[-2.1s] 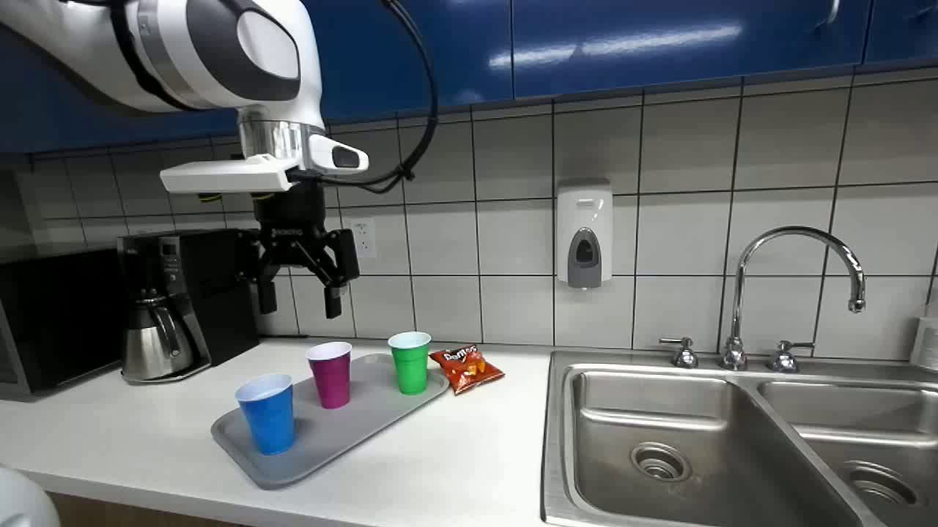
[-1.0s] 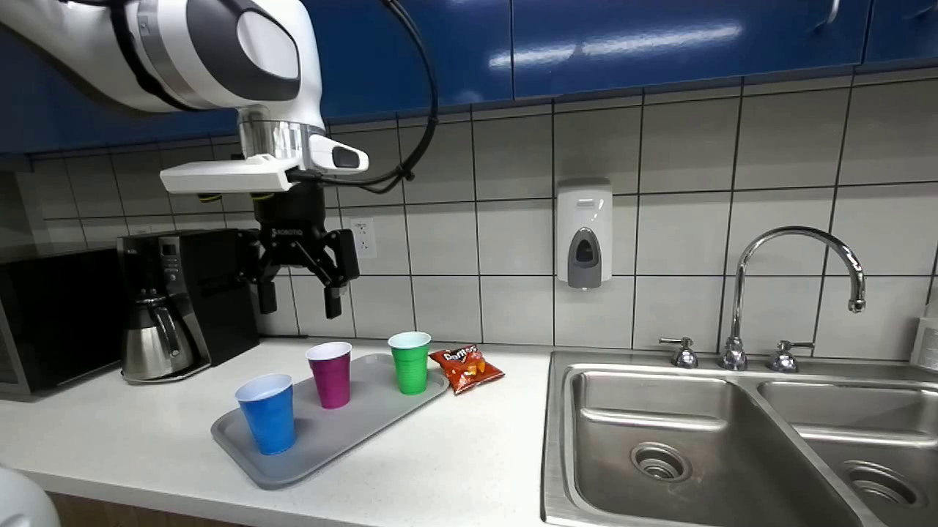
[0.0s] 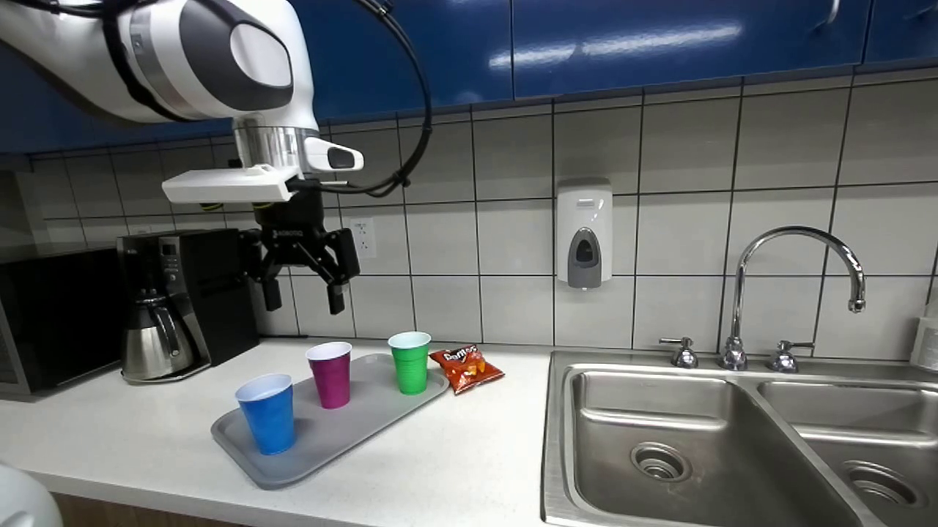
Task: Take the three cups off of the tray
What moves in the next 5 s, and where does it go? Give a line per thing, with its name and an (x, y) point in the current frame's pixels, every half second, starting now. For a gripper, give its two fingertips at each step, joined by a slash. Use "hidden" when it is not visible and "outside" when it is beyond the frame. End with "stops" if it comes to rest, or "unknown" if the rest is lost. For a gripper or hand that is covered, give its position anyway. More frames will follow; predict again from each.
gripper: (338, 311)/(278, 310) (329, 314)/(270, 315) (310, 322)/(254, 324) (294, 336)/(242, 337) (287, 345)/(240, 345) (291, 362)/(249, 361) (298, 378)/(259, 376) (304, 388)/(268, 385) (306, 396)/(271, 393) (302, 403)/(282, 401) (290, 403)/(288, 402)

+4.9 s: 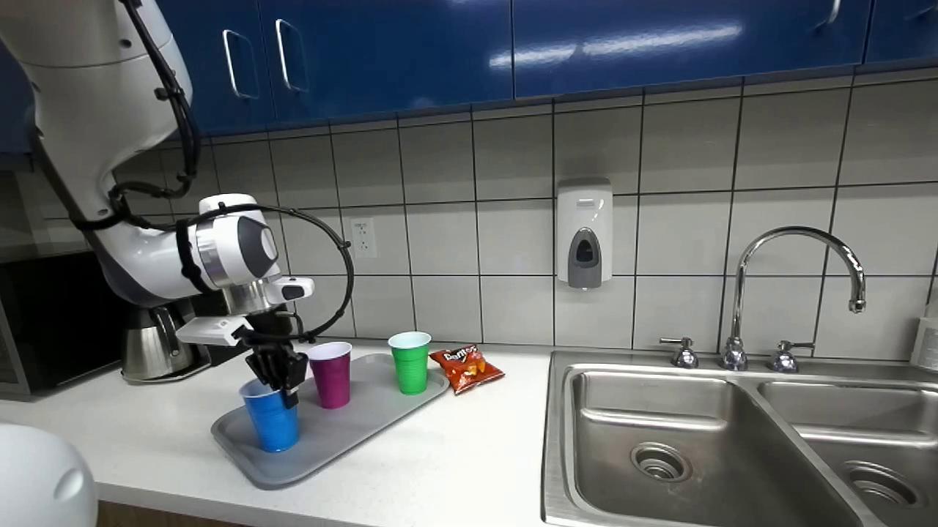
blue plastic cup: (271, 414) (270, 413) (275, 396) (281, 377) (301, 376) (321, 376) (348, 385) (376, 393) (384, 408) (387, 423) (390, 436)
gripper: (294, 405)/(288, 404) (288, 400)/(286, 400) (287, 381)/(285, 380) (295, 366)/(293, 366) (309, 361)/(307, 361) (332, 366)/(330, 366) (368, 377)/(366, 376) (393, 386)/(391, 385) (402, 404)/(400, 403) (402, 420)/(401, 419) (404, 436)/(401, 432)

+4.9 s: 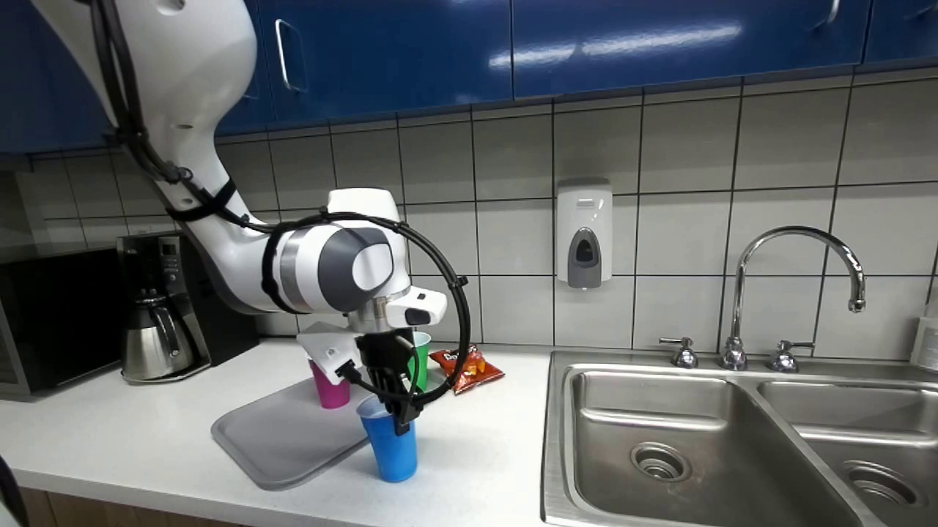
gripper: (403, 433)/(401, 432) (412, 442)/(393, 426) (420, 426)/(389, 401) (420, 399)/(389, 376) (420, 388)/(388, 366) (429, 372)/(395, 353) (440, 366)/(404, 351) (442, 360)/(408, 347) (438, 354)/(406, 341) stops

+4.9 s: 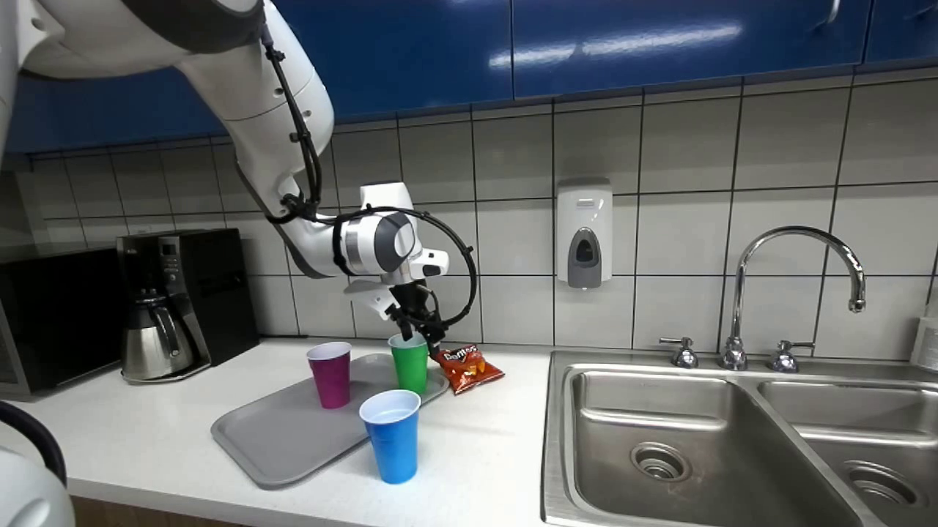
green plastic cup: (410, 362) (410, 362) (410, 363) (412, 365) (411, 364) (410, 359) (415, 356) (423, 354) (434, 360) (445, 374) (448, 386)
gripper: (435, 354)/(408, 341) (436, 361)/(410, 349) (435, 368)/(413, 357) (428, 368)/(421, 365) (425, 363)/(424, 363) (422, 357)/(421, 357) (429, 352)/(429, 352) (437, 351)/(437, 351) (447, 357)/(446, 356) (458, 372)/(458, 371) (462, 385)/(461, 385)

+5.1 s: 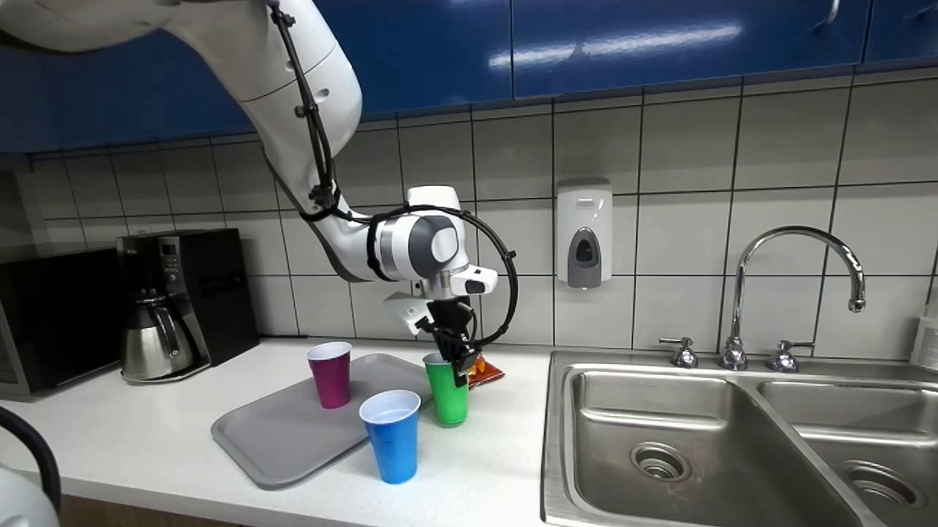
gripper: (462, 386)/(461, 385) (464, 395)/(457, 389) (470, 395)/(449, 378) (469, 379)/(444, 359) (460, 360)/(435, 341) (440, 349)/(415, 331) (414, 343)/(388, 327) (387, 336)/(361, 320) (371, 338)/(346, 324) (366, 336)/(343, 323) (355, 343)/(334, 332)

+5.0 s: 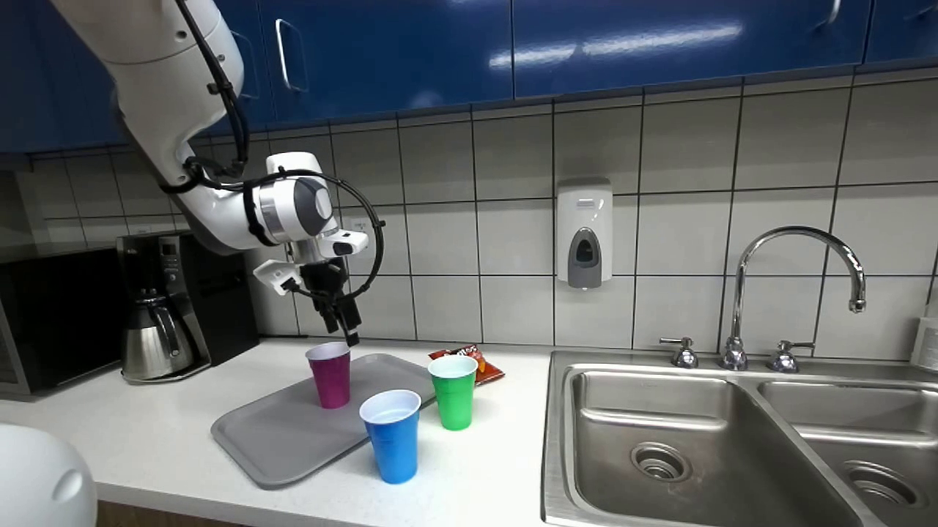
magenta plastic cup: (331, 375) (331, 375) (331, 375) (331, 375) (331, 375) (329, 375) (325, 376) (316, 369) (304, 362) (279, 356) (250, 349)
gripper: (355, 343)/(334, 332) (350, 353)/(329, 343) (347, 361)/(326, 351) (347, 368)/(327, 358) (345, 372)/(331, 366) (335, 372)/(333, 371) (333, 368)/(332, 368) (327, 362)/(326, 362) (313, 354)/(312, 354) (288, 349)/(287, 349) (260, 343)/(259, 343)

